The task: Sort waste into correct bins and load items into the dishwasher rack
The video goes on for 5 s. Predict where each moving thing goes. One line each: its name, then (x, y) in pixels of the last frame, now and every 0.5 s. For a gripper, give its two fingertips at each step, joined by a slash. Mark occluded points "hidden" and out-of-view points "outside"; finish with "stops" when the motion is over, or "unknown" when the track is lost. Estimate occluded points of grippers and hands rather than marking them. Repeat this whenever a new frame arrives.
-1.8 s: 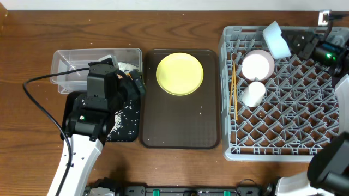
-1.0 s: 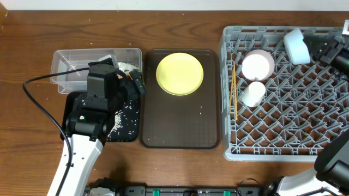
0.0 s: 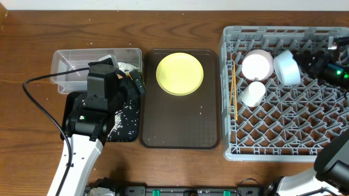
light blue bowl: (287, 68) (288, 68) (282, 69) (282, 75) (282, 80) (284, 79) (292, 74) (292, 74) (292, 76) (294, 77) (296, 73)
robot's right gripper: (294, 57)/(294, 57) (296, 57)/(296, 57) (281, 59)/(281, 59) (261, 76)/(261, 76) (263, 82)/(265, 82) (265, 81)/(270, 81) (272, 77)/(283, 77) (273, 80)/(282, 80) (278, 81)/(280, 81) (278, 76)/(278, 76) (285, 72)/(285, 72)

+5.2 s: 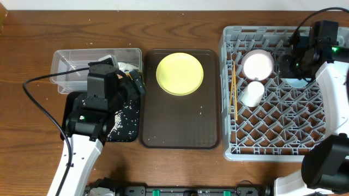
light blue bowl: (297, 71) (303, 36) (281, 44) (287, 54) (291, 66) (291, 71) (291, 71) (289, 76) stops
robot's right gripper: (283, 70)/(283, 70) (301, 35)/(301, 35) (288, 46)/(288, 46) (299, 52)/(299, 52) (314, 64)/(313, 66) (315, 55)/(318, 59) (291, 55)/(295, 56) (294, 78)/(297, 79) (242, 54)/(249, 54) (172, 85)/(184, 75) (164, 95)/(173, 85)

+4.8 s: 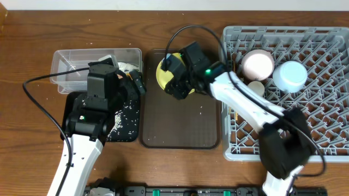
yellow plate: (179, 74) (179, 74) (177, 73) (198, 60) (223, 55) (231, 65) (232, 68) stops
robot's right gripper: (165, 91)/(174, 81) (166, 98)/(172, 90) (168, 93)/(168, 93) (181, 50)/(181, 50) (221, 42)/(221, 42) (230, 52)/(230, 52) (239, 46)/(245, 52) (261, 57)/(272, 64) (280, 77)/(305, 92) stops

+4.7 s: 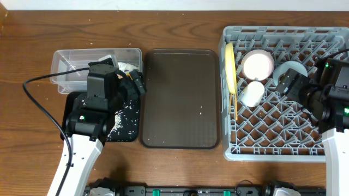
robot's right gripper: (280, 77)/(306, 92) (280, 77)/(306, 92) (286, 79)/(315, 92) (294, 110)/(328, 116) (280, 135)/(311, 144) (288, 119)/(320, 126) (258, 100)/(289, 89) (256, 96)/(281, 97) (251, 104)/(275, 103) (250, 110)/(273, 112) (250, 113)/(274, 116)

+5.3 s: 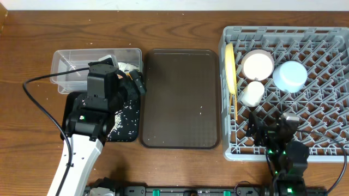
robot's left gripper: (119, 84)/(141, 74) (119, 84)/(141, 74) (119, 84)/(141, 74) (119, 84)/(141, 74) (112, 95)/(134, 86) (88, 107)/(109, 98) (81, 113)/(98, 102) (83, 118)/(100, 106) (83, 120)/(101, 107) (90, 117)/(108, 107) (92, 116)/(111, 107)
robot's right gripper: (251, 113)/(275, 116) (256, 111)/(281, 112) stops

